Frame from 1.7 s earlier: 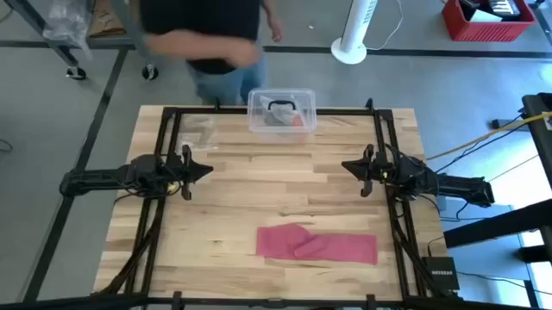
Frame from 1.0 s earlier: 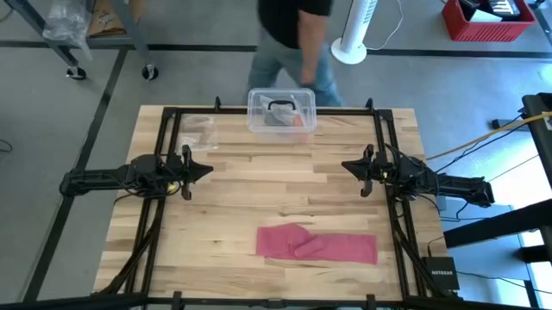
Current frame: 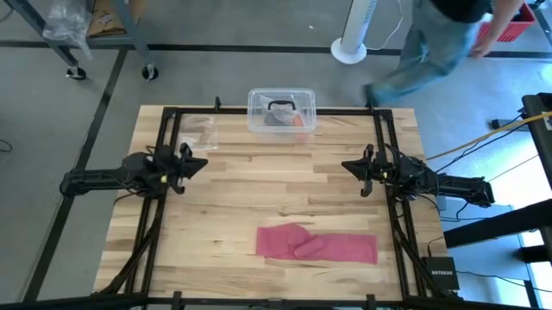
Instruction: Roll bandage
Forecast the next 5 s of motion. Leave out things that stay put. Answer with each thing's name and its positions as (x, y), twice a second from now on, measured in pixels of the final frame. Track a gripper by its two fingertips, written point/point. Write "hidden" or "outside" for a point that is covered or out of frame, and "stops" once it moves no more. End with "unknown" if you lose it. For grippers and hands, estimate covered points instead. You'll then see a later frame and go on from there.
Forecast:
pink bandage: (315, 245) (315, 245) (315, 245) (315, 245) (315, 245) (315, 245) (315, 245) (313, 244) (310, 242) (306, 235) (302, 228)
robot's left gripper: (209, 163)/(209, 163) (217, 171)/(217, 171) (259, 197)/(259, 197) (262, 199)/(262, 199) (262, 199)/(262, 199) (263, 195)/(263, 195) (262, 196)/(262, 196) (262, 196)/(262, 196) (262, 196)/(262, 196) (273, 202)/(273, 202) (281, 200)/(281, 206)
robot's right gripper: (341, 164)/(342, 163) (342, 163)/(342, 163) (359, 162)/(359, 162) (334, 196)/(331, 187) (320, 238)/(316, 228) (316, 246)/(312, 235) (317, 249)/(312, 238) (315, 248)/(312, 242) (312, 237)/(311, 233) (302, 211)/(302, 207) (300, 207)/(300, 202)

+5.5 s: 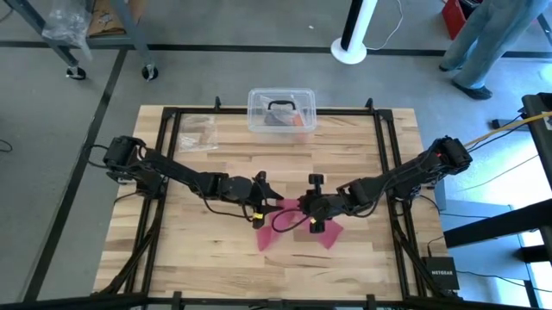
pink bandage: (298, 221) (297, 221) (296, 221) (292, 217) (288, 213) (287, 208) (288, 207) (283, 202) (277, 197) (267, 196) (261, 195)
robot's left gripper: (283, 200)/(283, 209) (283, 200)/(283, 208) (282, 203)/(282, 205) (282, 198)/(282, 201) (283, 193)/(284, 196) (283, 190)/(284, 194) (284, 189)/(284, 192) (256, 164)/(257, 167) (224, 162)/(226, 165) (200, 154)/(203, 156) (197, 153)/(199, 155)
robot's right gripper: (297, 204)/(297, 200) (294, 203)/(294, 199) (293, 203)/(294, 199) (316, 215)/(315, 203) (295, 209)/(298, 199) (293, 201)/(296, 191) (297, 196)/(298, 195) (324, 212)/(324, 212) (342, 216)/(342, 215) (317, 224)/(317, 216) (336, 212)/(336, 200)

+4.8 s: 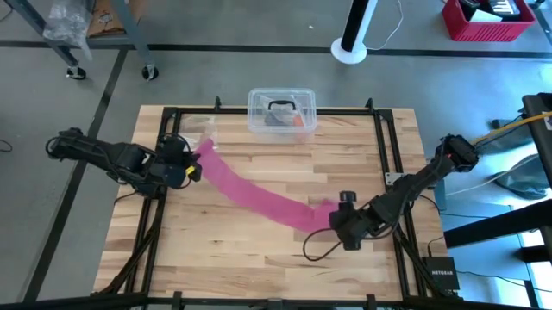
pink bandage: (261, 195) (261, 195) (263, 196) (267, 199) (268, 201) (267, 195) (260, 187) (265, 190) (282, 201) (291, 212) (294, 217)
robot's left gripper: (197, 153)/(199, 155) (197, 153)/(199, 155) (197, 154)/(199, 155) (197, 154)/(199, 155) (196, 152)/(199, 154) (192, 145)/(195, 146) (186, 136)/(189, 137) (208, 138)/(210, 140) (244, 172)/(244, 175) (264, 194)/(265, 198) (261, 200)/(262, 205)
robot's right gripper: (337, 226)/(336, 213) (341, 208)/(339, 198) (335, 221)/(331, 212) (351, 238)/(351, 238) (348, 233)/(347, 229) (329, 204)/(328, 194) (327, 210)/(325, 200) (331, 213)/(328, 203) (331, 197)/(329, 186) (318, 214)/(316, 201) (295, 213)/(292, 201)

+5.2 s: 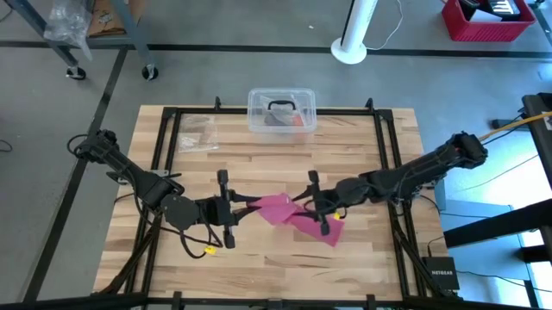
pink bandage: (294, 218) (295, 218) (296, 219) (296, 215) (296, 211) (297, 216) (298, 220) (301, 230) stops
robot's left gripper: (262, 200)/(262, 205) (262, 200)/(262, 204) (262, 200)/(262, 204) (258, 182)/(259, 187) (269, 170)/(271, 174) (274, 179)/(275, 183) (270, 188)/(271, 192) (271, 209)/(271, 214) stops
robot's right gripper: (292, 215)/(289, 203) (287, 217)/(286, 210) (286, 217)/(284, 212) (292, 230)/(291, 230) (299, 252)/(299, 252) (297, 243)/(297, 242) (323, 227)/(321, 215) (306, 215)/(305, 201) (298, 212)/(298, 197) (289, 213)/(288, 199) (289, 206)/(288, 204)

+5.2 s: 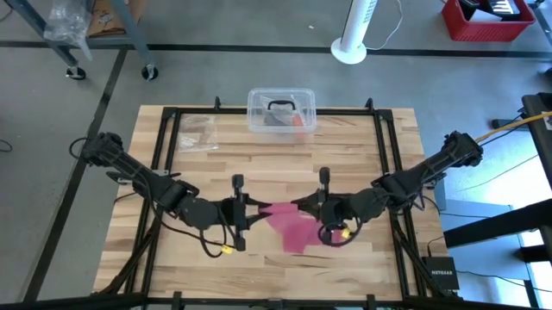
pink bandage: (301, 227) (304, 223) (306, 219) (309, 215) (309, 214) (309, 213) (306, 215) (303, 219) (298, 225) (295, 215) (294, 216)
robot's left gripper: (271, 206)/(271, 213) (266, 195)/(266, 209) (285, 205)/(284, 214) (290, 206)/(290, 216) (296, 203)/(298, 214) (297, 228)/(297, 229) (289, 261)/(289, 262) (288, 253)/(288, 254) (291, 190)/(291, 190) (284, 164)/(284, 164) (280, 169)/(282, 180)
robot's right gripper: (293, 203)/(293, 202) (321, 183)/(321, 182) (324, 182)/(324, 181) (323, 180)/(324, 179) (324, 178)/(324, 176) (324, 176)/(324, 175) (325, 173)/(326, 172) (316, 178)/(316, 177) (314, 208)/(314, 207) (314, 225)/(314, 224) (312, 229)/(312, 228)

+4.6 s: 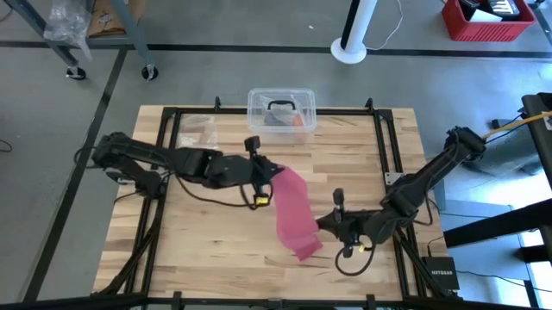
pink bandage: (294, 213) (293, 215) (289, 214) (289, 220) (292, 201) (295, 182) (292, 187) (293, 188) (292, 190) (287, 188) (275, 174)
robot's left gripper: (283, 166)/(283, 167) (278, 169)/(280, 182) (273, 170)/(274, 182) (260, 138)/(263, 151) (268, 180)/(270, 194) (276, 182)/(277, 196) (272, 181)/(273, 195) (280, 180)/(281, 194) (282, 196)/(281, 200) (271, 182)/(271, 183) (251, 131)/(251, 132)
robot's right gripper: (313, 227)/(313, 226) (312, 229)/(311, 228) (305, 223)/(305, 222) (303, 216)/(303, 215) (319, 175)/(319, 174) (316, 177)/(316, 175) (316, 178)/(316, 176) (316, 178)/(316, 176) (316, 178)/(316, 176) (313, 190)/(314, 188) (314, 209)/(314, 208)

